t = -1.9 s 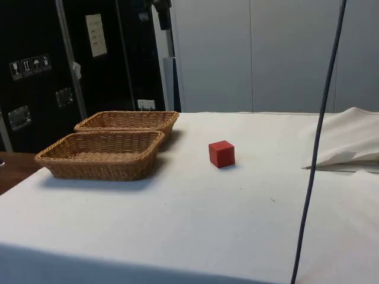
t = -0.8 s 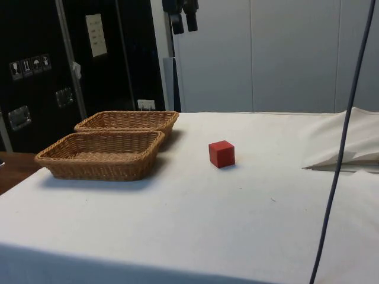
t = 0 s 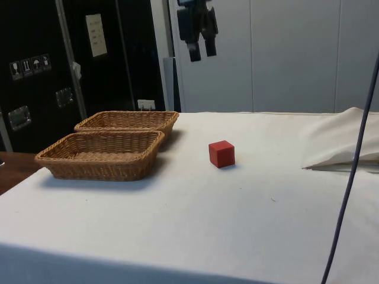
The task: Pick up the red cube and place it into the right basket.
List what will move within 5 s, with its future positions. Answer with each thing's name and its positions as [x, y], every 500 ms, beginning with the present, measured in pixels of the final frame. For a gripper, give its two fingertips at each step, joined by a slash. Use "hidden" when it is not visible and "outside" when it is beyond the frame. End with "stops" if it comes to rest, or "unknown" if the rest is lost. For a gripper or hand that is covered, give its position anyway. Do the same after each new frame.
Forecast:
red cube: [221, 154] [221, 154] [221, 154] [221, 154] [221, 154] [221, 154] [221, 154] [222, 154] [222, 153] [219, 142] [214, 125]
black two-finger gripper: [195, 60]/[211, 55] [202, 81]/[219, 74] [200, 96]/[220, 88] [200, 114]/[222, 104] [202, 130]/[226, 119] [205, 142]/[230, 130] [207, 154]/[234, 141] [210, 159]/[234, 147] [213, 159]/[231, 149] [211, 148]/[227, 138] [206, 131]/[222, 121]

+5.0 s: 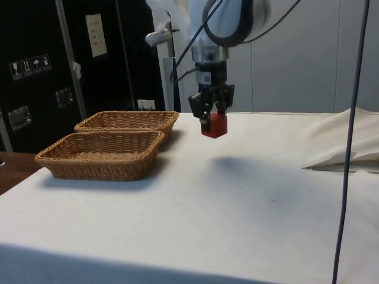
red cube: [214, 125] [207, 112] [197, 103] [186, 99] [175, 99] [166, 98] [162, 104] [158, 108] [153, 109] [151, 113] [150, 117]
black two-finger gripper: [206, 131]/[222, 121] [200, 118]/[214, 109] [191, 108]/[204, 100] [180, 105]/[193, 97] [169, 104]/[181, 96] [160, 104]/[171, 95] [157, 109]/[167, 101] [153, 113]/[163, 105] [148, 114]/[158, 106] [144, 113]/[157, 104] [141, 111]/[156, 102]

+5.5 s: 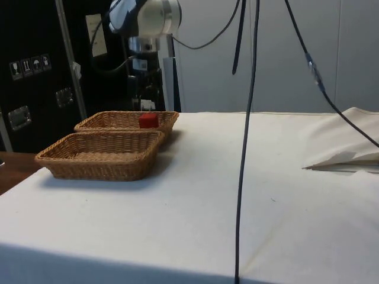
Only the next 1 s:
black two-finger gripper: [137, 110]/[155, 99] [135, 99]/[153, 89] [133, 89]/[151, 79]

